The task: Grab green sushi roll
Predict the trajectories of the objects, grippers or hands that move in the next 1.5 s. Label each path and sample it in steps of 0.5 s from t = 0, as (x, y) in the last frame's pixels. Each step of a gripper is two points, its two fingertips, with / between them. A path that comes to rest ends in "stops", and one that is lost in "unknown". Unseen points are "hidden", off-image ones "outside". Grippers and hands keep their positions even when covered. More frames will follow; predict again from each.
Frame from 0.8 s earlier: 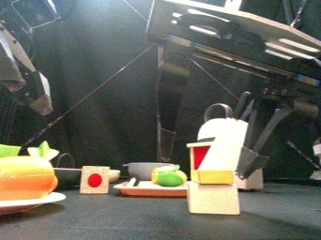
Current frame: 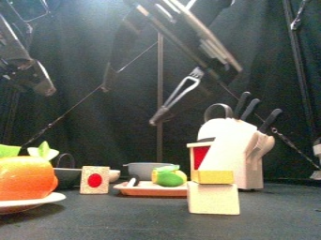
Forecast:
left gripper: (23, 70)/(50, 94) (9, 73)/(35, 102) (7, 76)/(33, 104) (6, 78)/(32, 105)
right gripper: (105, 90)/(152, 124) (83, 124)/(120, 147) (89, 124)/(127, 131) (84, 144)/(124, 151)

